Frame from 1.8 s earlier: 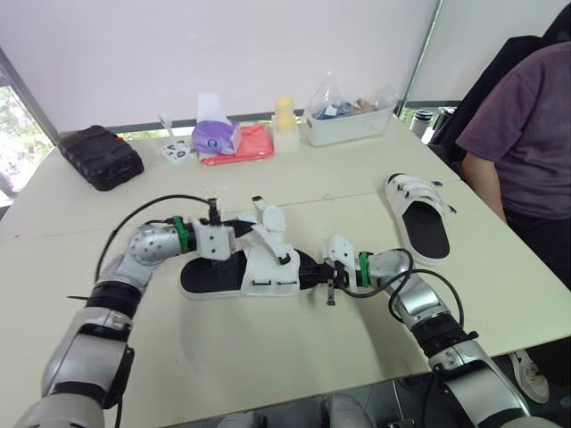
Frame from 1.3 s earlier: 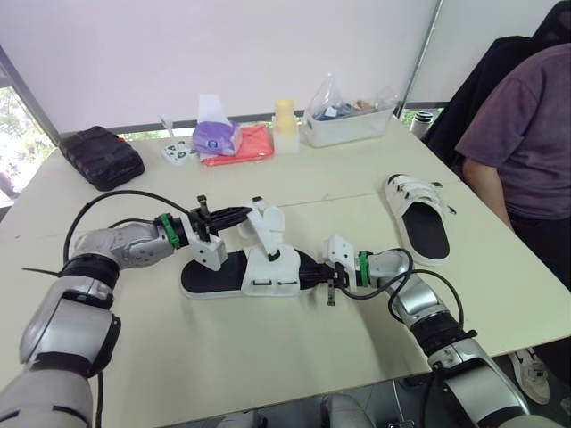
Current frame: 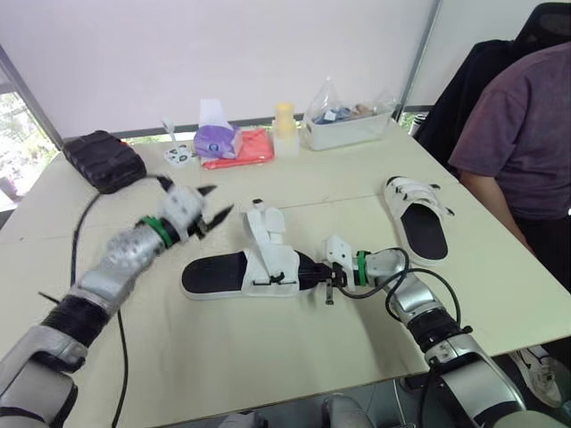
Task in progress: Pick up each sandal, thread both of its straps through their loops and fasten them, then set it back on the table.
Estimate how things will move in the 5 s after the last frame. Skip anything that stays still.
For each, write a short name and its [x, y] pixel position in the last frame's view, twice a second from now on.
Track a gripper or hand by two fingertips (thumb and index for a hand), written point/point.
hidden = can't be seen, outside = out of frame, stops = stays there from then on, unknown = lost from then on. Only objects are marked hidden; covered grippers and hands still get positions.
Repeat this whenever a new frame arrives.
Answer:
left gripper: [217, 185]/[234, 205] [220, 236]/[236, 242] [246, 251]/[265, 267] [281, 248]/[283, 250] [268, 237]/[270, 238] [265, 243]/[268, 245] [265, 250]/[268, 252] [266, 256]/[268, 259] [265, 257]/[267, 260] [264, 253]/[266, 256] [265, 268]/[267, 271]

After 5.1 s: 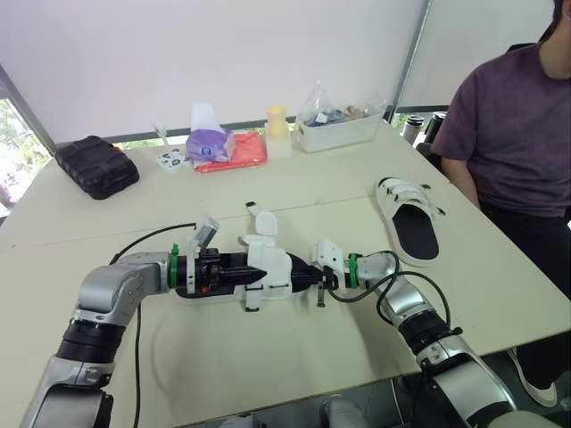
left gripper: [265, 271]/[268, 274] [260, 267]/[263, 269] [252, 270]/[255, 277] [231, 288]/[239, 312] [244, 299]/[259, 328] [250, 325]/[258, 340] [253, 348]/[256, 352] [253, 313]/[255, 317] [256, 246]/[258, 249] [244, 223]/[247, 225] [264, 214]/[271, 227]
human hand: outside outside outside outside outside outside outside outside [556, 266]/[558, 275] [539, 266]/[543, 277] [539, 271]/[545, 282]

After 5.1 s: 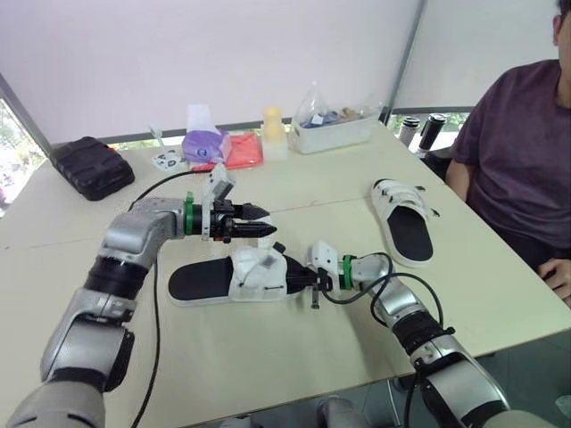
left gripper: [270, 213]/[277, 229] [273, 221]/[279, 232] [276, 228]/[280, 235] [277, 229]/[281, 234] [279, 239]/[284, 250] [281, 247]/[285, 261] [281, 250]/[282, 254] [279, 250]/[281, 255] [277, 250]/[279, 255] [271, 240]/[273, 245] [258, 216]/[260, 220]
human hand: [540, 272]/[547, 284] [537, 270]/[544, 282] [533, 268]/[541, 280] [531, 267]/[538, 278] outside outside outside outside outside [562, 259]/[565, 270] [553, 257]/[557, 267]

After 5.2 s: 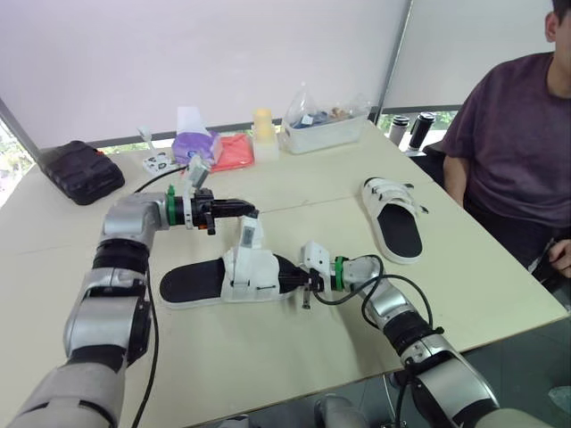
left gripper: [253, 206]/[255, 210] [237, 209]/[239, 212] [232, 238]/[236, 243] [242, 230]/[246, 234] [253, 222]/[256, 225] [261, 211]/[263, 213] [268, 198]/[271, 202] [266, 213]/[267, 216] [257, 244]/[254, 248] [245, 217]/[247, 235] [227, 205]/[237, 223]
human hand: [550, 257]/[553, 266] [537, 262]/[541, 272] [527, 266]/[531, 276] [525, 265]/[530, 276] [522, 265]/[529, 276] stops

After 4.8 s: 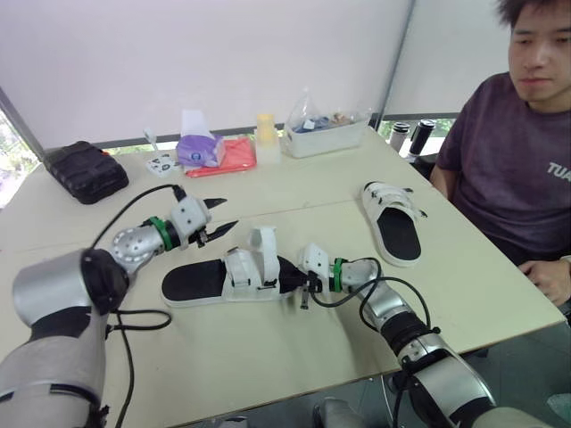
left gripper: [227, 200]/[238, 221] [226, 212]/[234, 226] [225, 224]/[230, 231] [214, 214]/[218, 219] [190, 169]/[193, 181] [186, 162]/[190, 178] [214, 211]/[220, 228] [242, 260]/[250, 277] [251, 256]/[257, 267] [260, 251]/[264, 256] [264, 250]/[267, 252]
human hand: [519, 267]/[526, 277] [516, 265]/[523, 275] [513, 262]/[520, 272] [511, 260]/[518, 270] [510, 260]/[518, 270] [509, 260]/[517, 270] [508, 260]/[516, 271] [507, 260]/[515, 271] [508, 262]/[516, 272] stops

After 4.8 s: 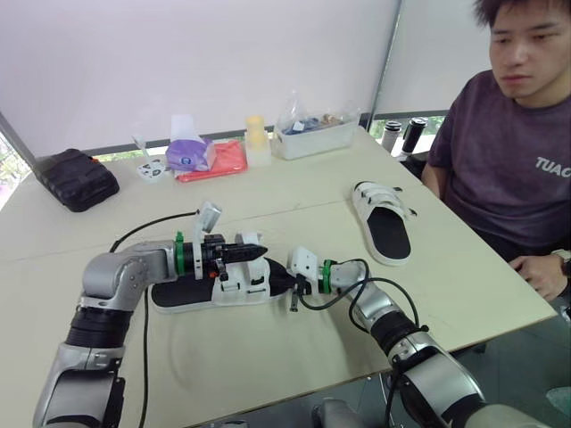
left gripper: [266, 248]/[269, 250] [262, 253]/[265, 255] [259, 259]/[261, 261] [262, 251]/[264, 253] [263, 248]/[266, 249] [260, 256]/[263, 258] [263, 253]/[266, 256] [264, 252]/[266, 254] [261, 258]/[264, 260] [265, 265]/[268, 267] [256, 269]/[258, 272]

